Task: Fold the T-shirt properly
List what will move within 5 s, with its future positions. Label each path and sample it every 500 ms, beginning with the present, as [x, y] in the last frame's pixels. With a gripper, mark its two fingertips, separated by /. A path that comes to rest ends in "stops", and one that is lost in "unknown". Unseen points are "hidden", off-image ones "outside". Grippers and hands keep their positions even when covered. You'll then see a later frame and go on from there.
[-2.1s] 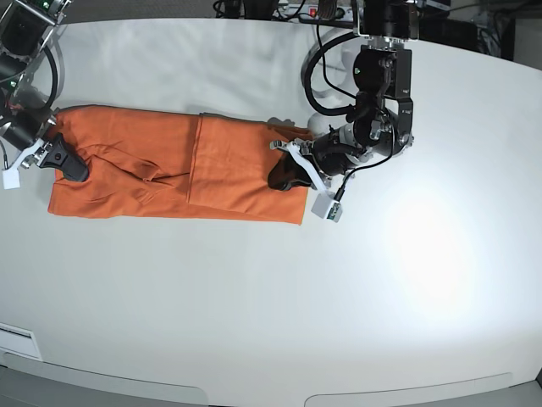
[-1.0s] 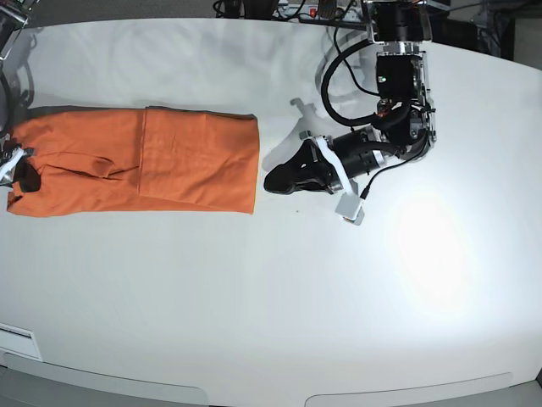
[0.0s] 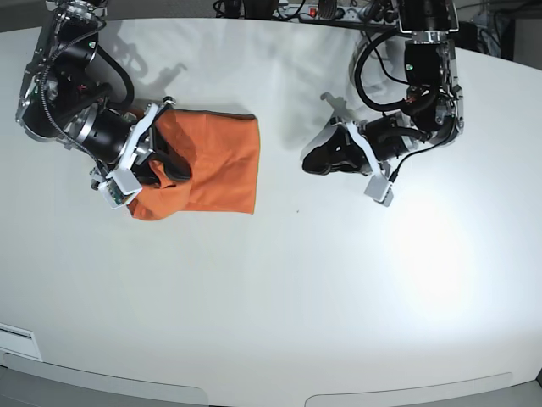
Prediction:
orange T-shirt: [191, 163] [196, 160] [198, 159] [198, 159] [204, 162] [209, 164] [215, 167] [215, 167] [216, 168] [218, 167] [223, 162]
robot's left gripper: [304, 174]/[304, 174] [304, 173]/[303, 173] [305, 173]/[305, 173] [305, 173]/[305, 173] [305, 173]/[304, 173] [303, 160]/[303, 160] stops
robot's right gripper: [201, 169]/[199, 172] [277, 149]/[259, 175] [251, 156]/[232, 185] [234, 167]/[224, 181] [254, 187]/[252, 190] [276, 215]/[271, 221] [286, 177]/[266, 210] [260, 112]/[243, 139] [247, 111]/[229, 133] [248, 117]/[247, 118] [276, 126]/[275, 128]

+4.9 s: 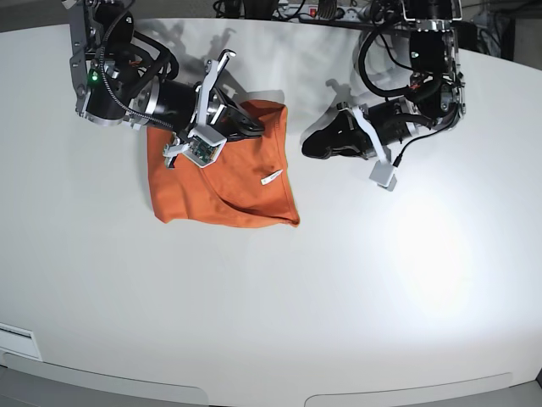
orange T-shirt: [221, 164] [233, 158] [232, 158] [232, 158] [226, 174] [200, 189] [194, 193] [194, 193] [201, 196] stops
robot's left gripper: [304, 159]/[304, 158] [304, 158]/[304, 158] [282, 137]/[282, 137] [268, 114]/[267, 114] [271, 150]/[271, 150] [262, 204]/[262, 204] [251, 226]/[250, 226] [277, 254]/[276, 254] [321, 244]/[321, 243] [317, 228]/[317, 228] [295, 140]/[295, 139]
robot's right gripper: [270, 126]/[269, 128] [302, 124]/[284, 148] [223, 206]/[222, 207] [191, 208]/[190, 209] [193, 179]/[192, 180] [152, 150]/[151, 150] [132, 141]/[131, 141] [129, 143]/[128, 143] [186, 135]/[185, 136] [180, 164]/[179, 165] [140, 121]/[139, 122]

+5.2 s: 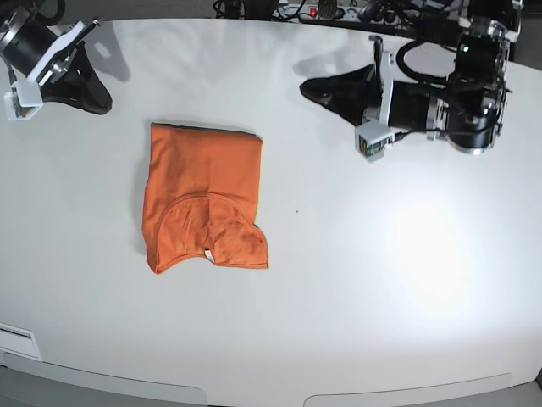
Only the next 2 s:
robot's left gripper: [309, 93]/[309, 93] outside outside outside [345, 25]/[345, 25]
robot's right gripper: [122, 102]/[121, 103] [119, 9]/[119, 10] outside outside [187, 11]/[186, 11]

